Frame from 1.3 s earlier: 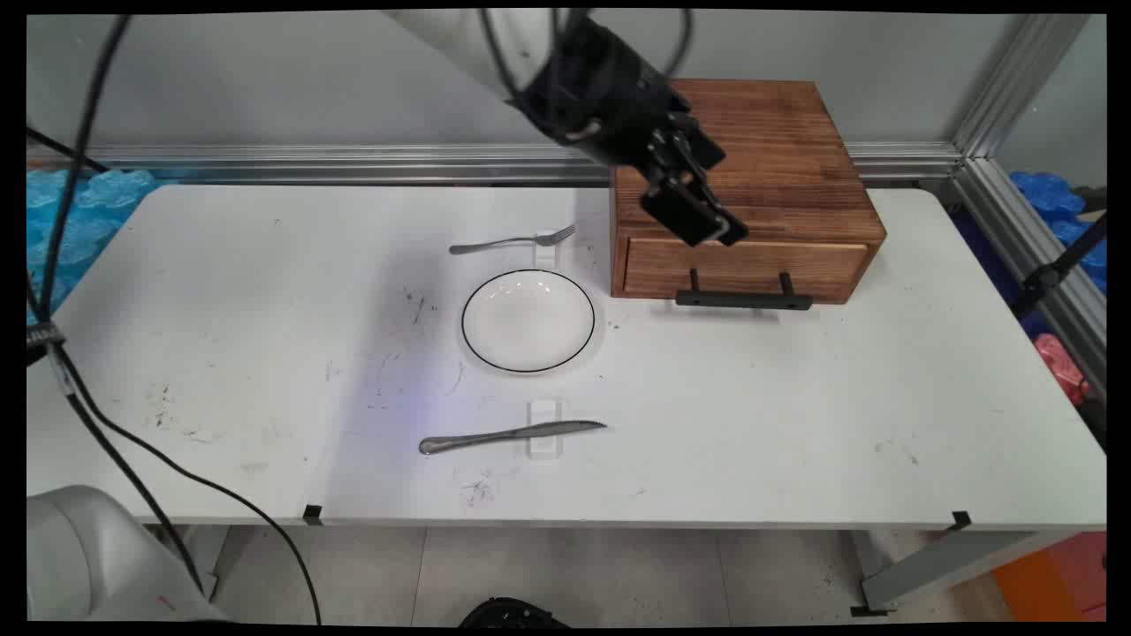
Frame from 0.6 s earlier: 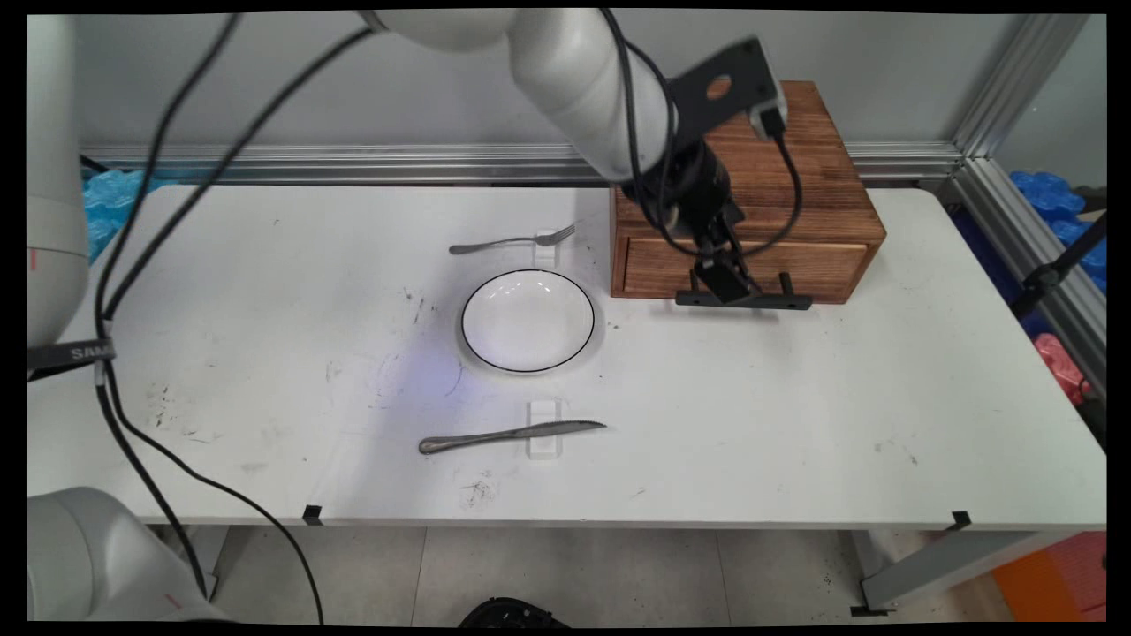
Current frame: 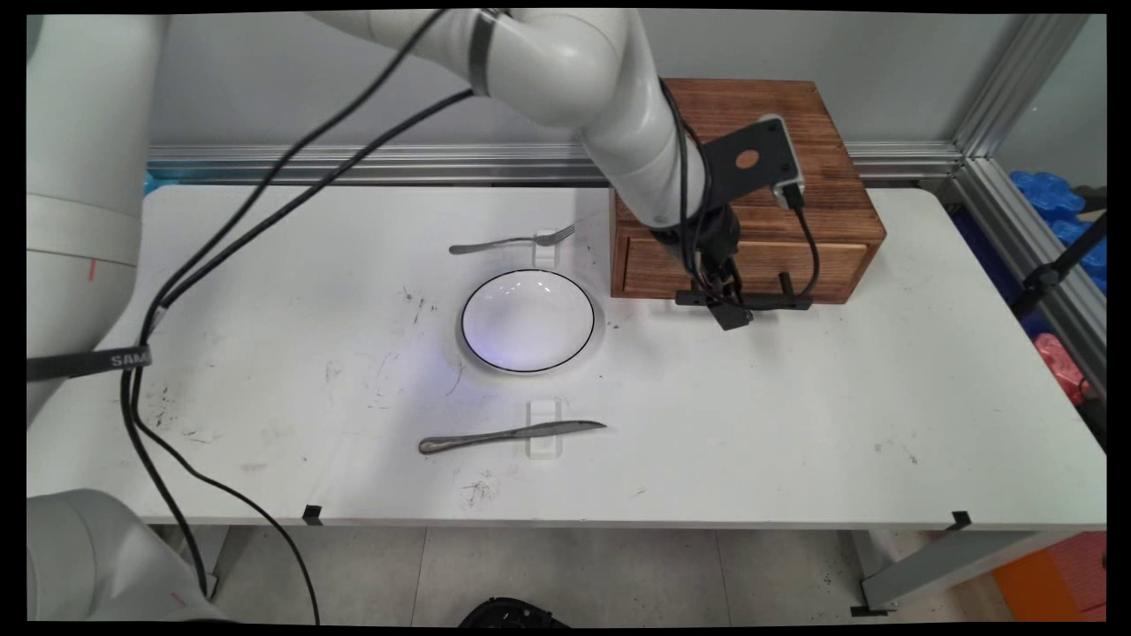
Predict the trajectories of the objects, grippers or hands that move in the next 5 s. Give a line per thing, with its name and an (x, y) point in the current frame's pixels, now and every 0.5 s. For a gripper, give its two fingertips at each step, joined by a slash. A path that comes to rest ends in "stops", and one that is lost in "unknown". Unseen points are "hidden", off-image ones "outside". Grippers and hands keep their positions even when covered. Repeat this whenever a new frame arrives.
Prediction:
wooden drawer with black handle: (726, 200) (726, 200) (726, 200) (727, 203) (728, 206) (728, 211) (731, 224) (736, 242) (741, 261) (745, 280) (749, 298)
black robot gripper: (733, 323)/(739, 297) (732, 324)/(734, 295) (730, 325)/(729, 293) (730, 324)/(728, 297) (730, 324)/(728, 302) (731, 326)/(729, 309) (733, 343)/(732, 326) (736, 368)/(734, 349) (740, 395)/(736, 375) (743, 422)/(740, 402) (747, 447)/(743, 428)

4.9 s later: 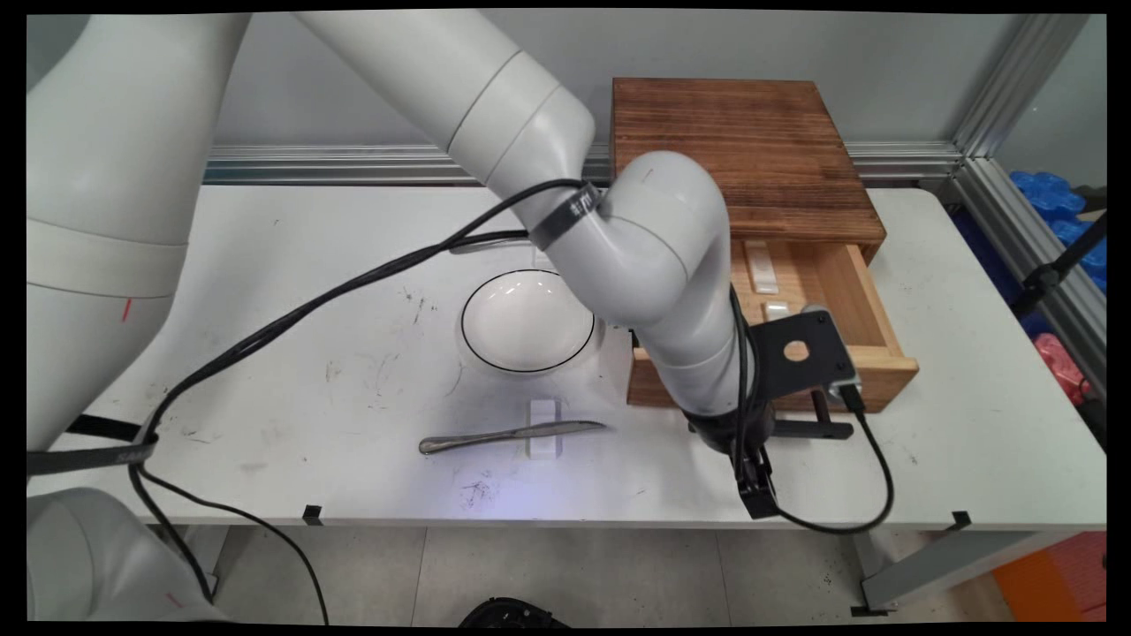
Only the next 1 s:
wooden drawer with black handle: (747, 293) (752, 312) (756, 330)
black robot gripper: (746, 440)/(742, 420) (753, 466)/(750, 447) (761, 492)/(757, 472)

